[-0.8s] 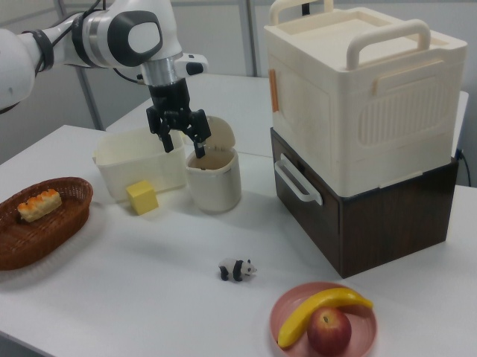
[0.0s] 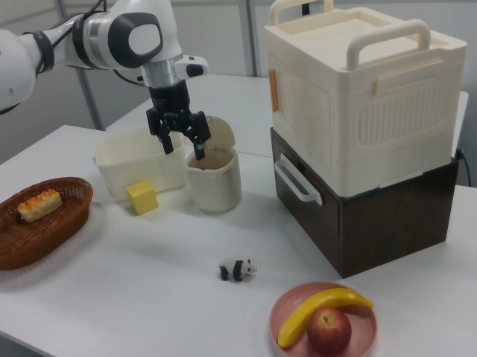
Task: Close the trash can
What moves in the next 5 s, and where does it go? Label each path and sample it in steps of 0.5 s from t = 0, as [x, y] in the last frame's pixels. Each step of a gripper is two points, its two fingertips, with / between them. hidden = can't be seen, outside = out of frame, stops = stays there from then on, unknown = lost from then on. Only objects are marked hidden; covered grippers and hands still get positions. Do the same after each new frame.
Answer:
small white trash can lid: [214, 133] [214, 133] [214, 133] [214, 135] [212, 143] [211, 153] [211, 155] [213, 145] [214, 135] [214, 133] [213, 140]
gripper: [203, 158]/[174, 154] [190, 163]/[178, 161] [204, 128]/[204, 128] [224, 106]/[224, 106] [215, 136]/[215, 136] [211, 152]/[211, 152] [212, 159]/[212, 159] [189, 150]/[186, 150] [190, 145]/[187, 144] [207, 95]/[207, 95] [222, 115]/[221, 115]

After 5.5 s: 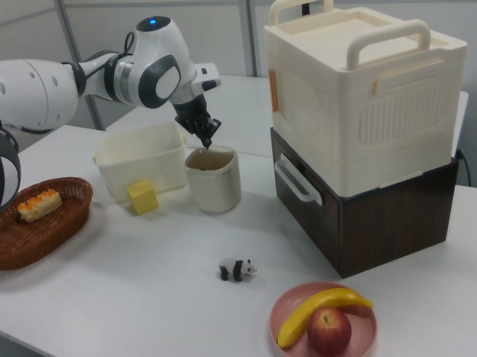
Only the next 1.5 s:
gripper: [211, 145]/[211, 145] [211, 160]/[211, 160] [186, 150]/[183, 150] [176, 139]/[149, 132]

